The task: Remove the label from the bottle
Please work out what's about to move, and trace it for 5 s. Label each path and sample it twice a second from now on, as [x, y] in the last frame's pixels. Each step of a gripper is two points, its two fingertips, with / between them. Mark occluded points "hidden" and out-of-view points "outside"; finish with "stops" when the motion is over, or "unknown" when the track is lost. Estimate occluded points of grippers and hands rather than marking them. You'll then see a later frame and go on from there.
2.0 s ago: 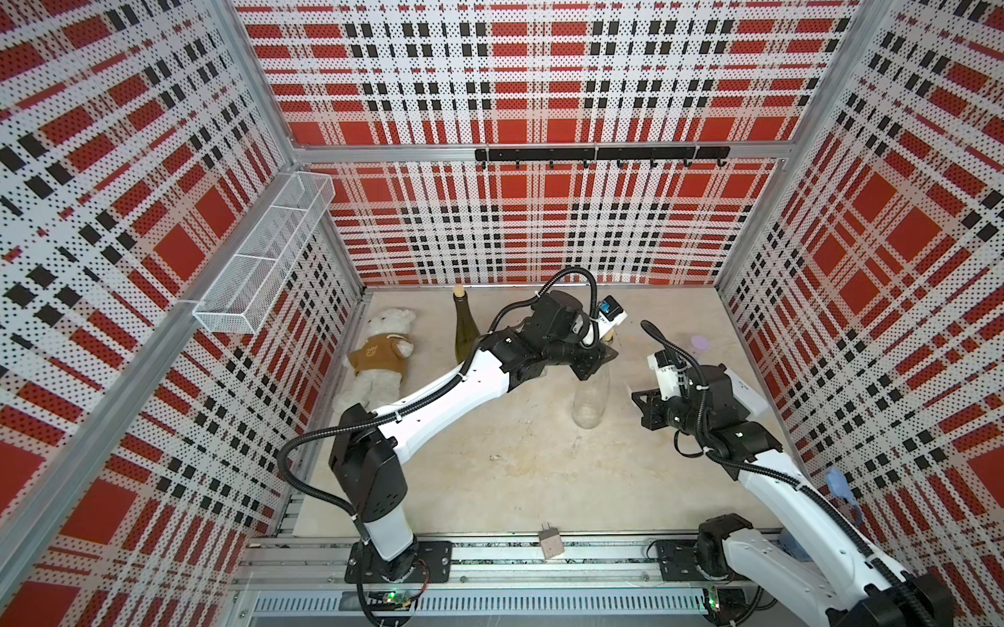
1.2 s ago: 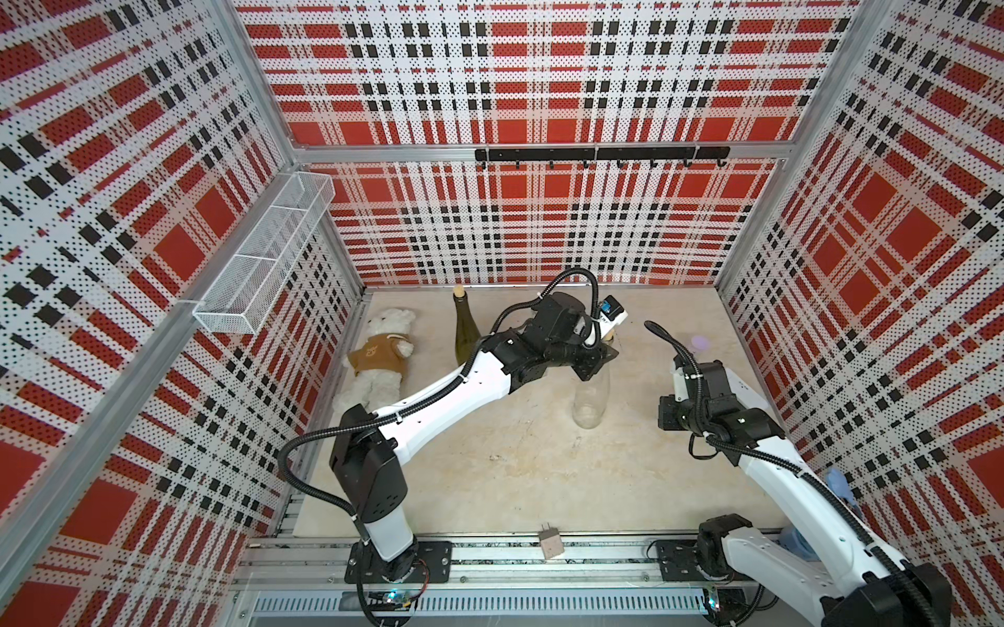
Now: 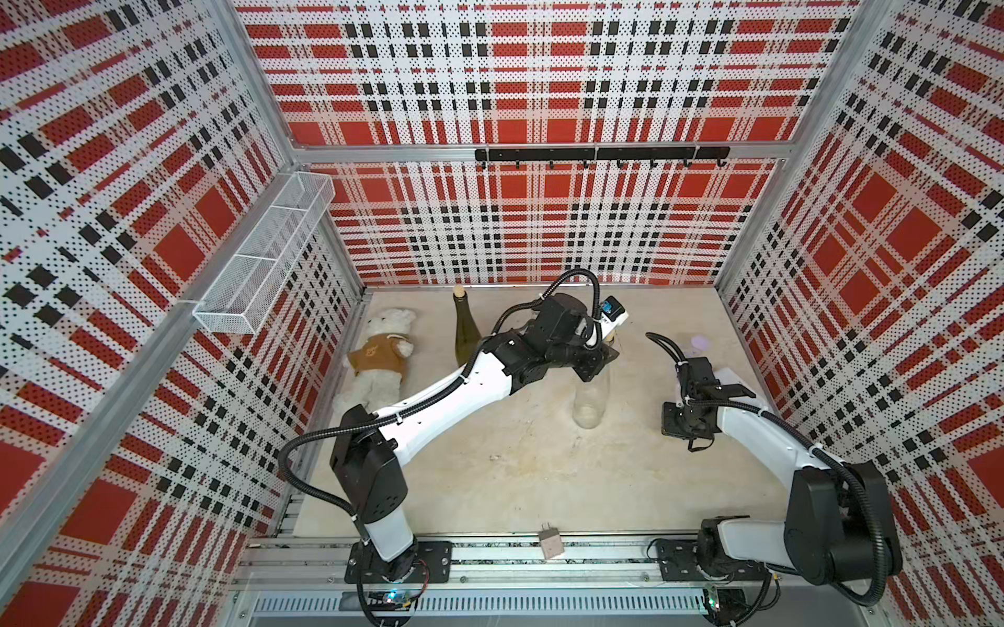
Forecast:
robot's left gripper: [607, 344]/[617, 356] [607, 344]/[617, 356] [607, 344]/[617, 356] [607, 344]/[617, 356] [607, 345]/[617, 356] [607, 344]/[618, 356] [607, 344]/[618, 356] [607, 344]/[618, 357] [601, 338]/[623, 362] [597, 321]/[629, 354] [581, 300]/[618, 331]
robot's right gripper: [674, 429]/[675, 429] [665, 431]/[672, 432] [660, 433]/[676, 436] [659, 427]/[675, 430] [656, 428]/[674, 430] [654, 427]/[676, 429] [653, 426]/[677, 428] [654, 416]/[680, 419] [660, 405]/[686, 409] [652, 389]/[690, 391] [649, 383]/[683, 382]

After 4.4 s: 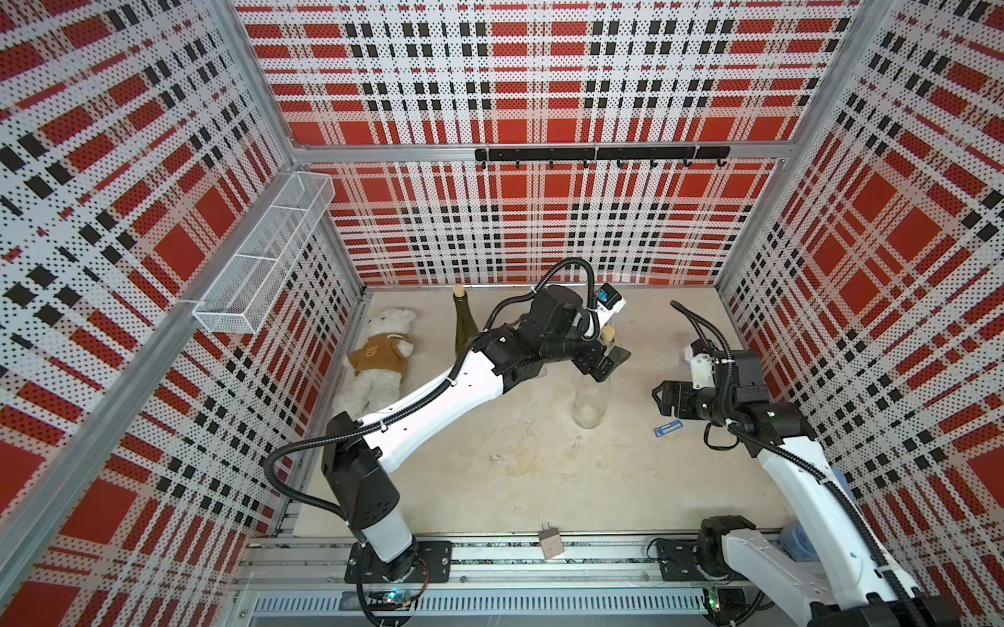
tall clear corked bottle: [595, 384] [595, 384] [595, 384] [595, 384] [595, 384] [601, 378] [611, 367] [619, 354] [624, 338] [627, 324] [627, 324]
robot's left gripper: [597, 324]/[629, 356] [589, 306]/[624, 339] [514, 290]/[554, 307] [468, 295]/[508, 301] stops
robot's right gripper: [654, 392]/[688, 395] [650, 385]/[685, 384] [624, 370]/[653, 361] [591, 363]/[617, 350] [586, 350]/[602, 342] [590, 345]/[600, 340] [598, 339]/[608, 334] [627, 312]/[637, 308] [627, 289]/[637, 287] [624, 278]/[643, 272] [634, 264]/[663, 256]

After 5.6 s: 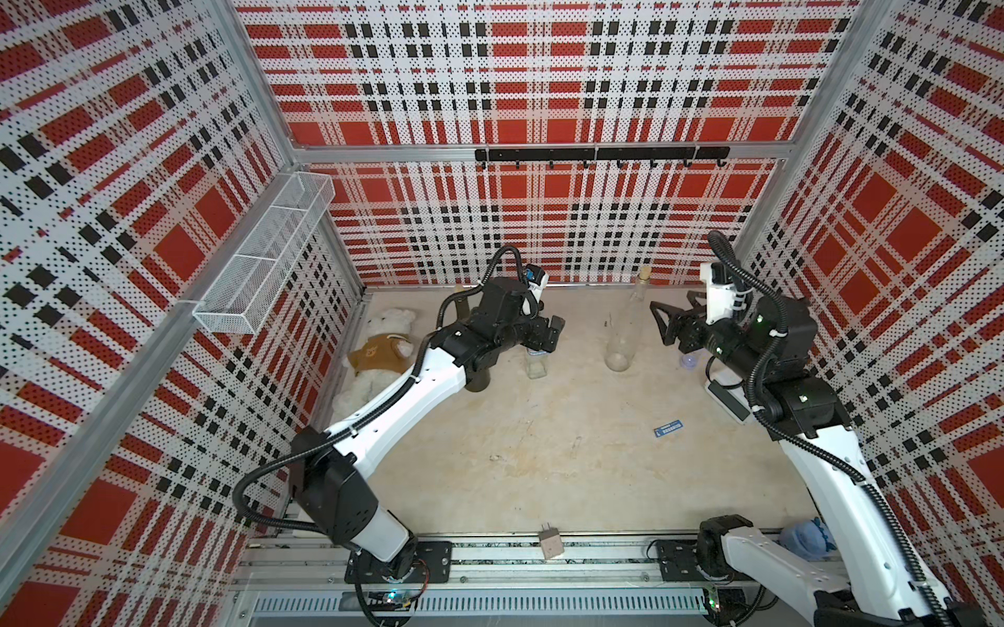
small clear bottle with black cap: [537, 340] [537, 340] [537, 340] [537, 340] [537, 342] [540, 354] [550, 374] [553, 385] stops
robot's left gripper: [525, 308]/[563, 323] [522, 302]/[554, 315] [529, 307]/[551, 317] [534, 309]/[547, 315] [535, 310]/[547, 314] [539, 322]/[552, 325] [543, 333]/[558, 335] [547, 350]/[561, 352] [541, 355]/[568, 358] [537, 356]/[579, 367] [520, 350]/[555, 370]
robot's right gripper: [651, 303]/[686, 293] [646, 352]/[678, 346] [644, 358]/[677, 352] [645, 360]/[677, 354] [645, 361]/[677, 356] [641, 365]/[674, 359] [627, 391]/[656, 384] stops

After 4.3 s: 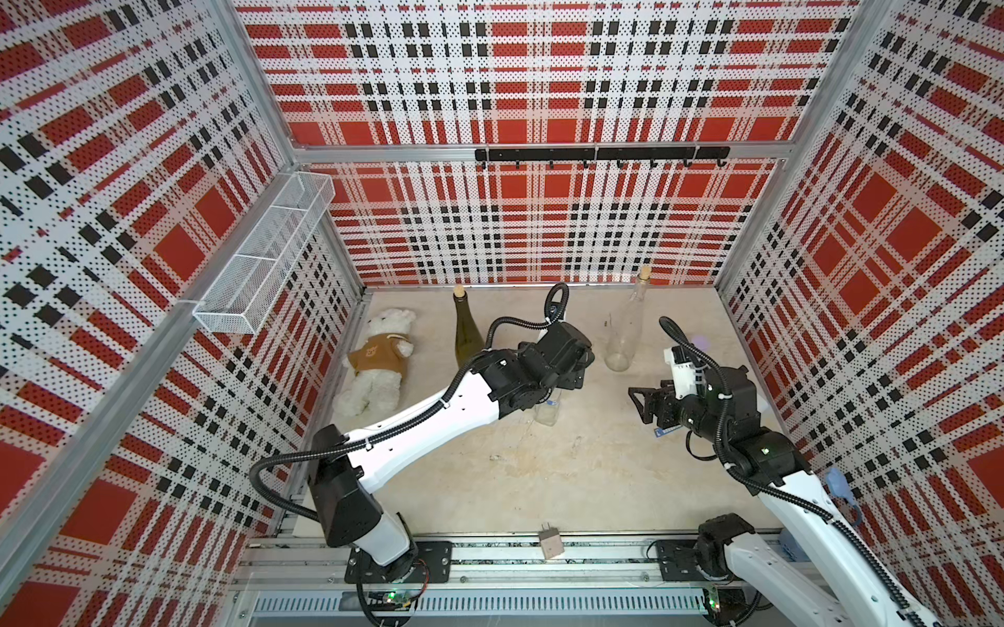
robot's left gripper: [539, 353]/[577, 359] [519, 352]/[560, 368] [532, 354]/[562, 375] [545, 359]/[565, 375] [550, 354]/[560, 362] [546, 352]/[557, 358] [549, 364]/[563, 368] [537, 364]/[565, 370] [523, 352]/[566, 362] [525, 352]/[563, 368] [535, 357]/[566, 372]
robot's right gripper: [629, 390]/[659, 383] [630, 391]/[660, 384] [629, 389]/[658, 384] [628, 389]/[658, 384] [625, 387]/[655, 382] [626, 386]/[656, 381] [626, 385]/[656, 380] [626, 385]/[656, 379] [608, 394]/[634, 387] [571, 417]/[591, 408] [570, 411]/[585, 406]

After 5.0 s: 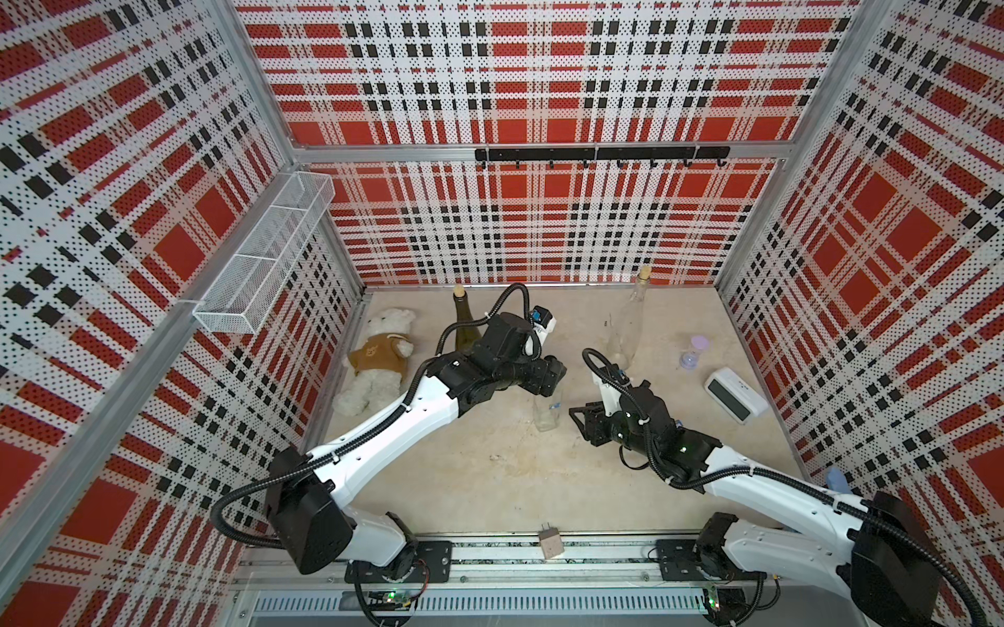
robot's right gripper: [570, 411]/[585, 406] [560, 419]/[573, 414] [550, 407]/[562, 403] [550, 407]/[558, 404] [553, 403]/[555, 402] [559, 396]/[565, 395] [552, 406]/[561, 404] [548, 403]/[557, 401] [550, 401]/[553, 401] [555, 398]/[556, 397] [555, 400]/[565, 398]

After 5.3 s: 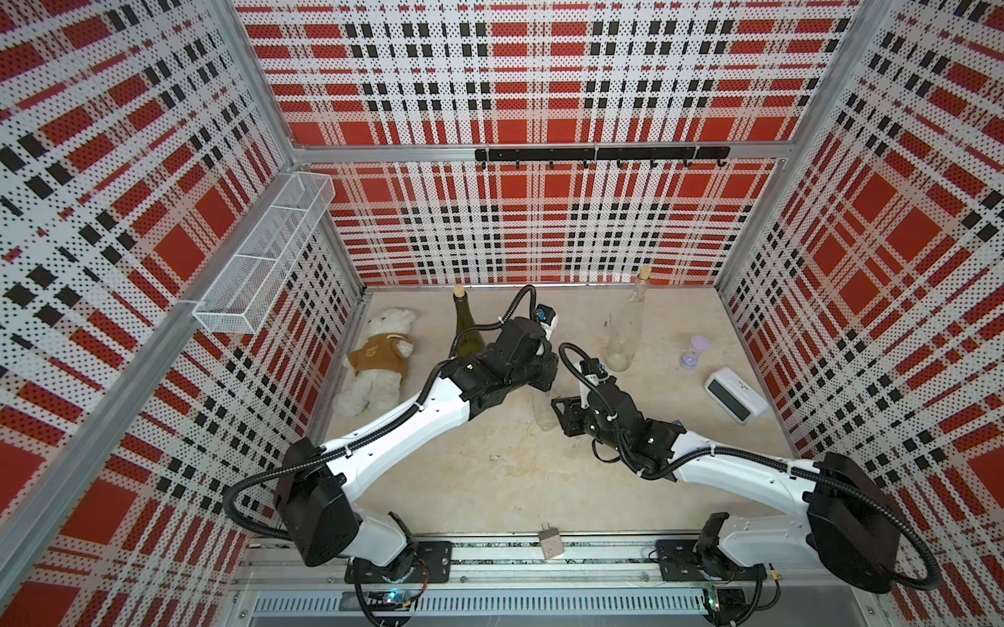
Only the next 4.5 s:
robot's right gripper: [552, 402]/[563, 400] [546, 401]/[561, 399] [549, 402]/[565, 400] [554, 400]/[569, 399] [569, 399]/[584, 398] [548, 402]/[565, 399] [546, 403]/[563, 400] [551, 401]/[568, 398] [566, 398]/[583, 397] [553, 401]/[570, 398]

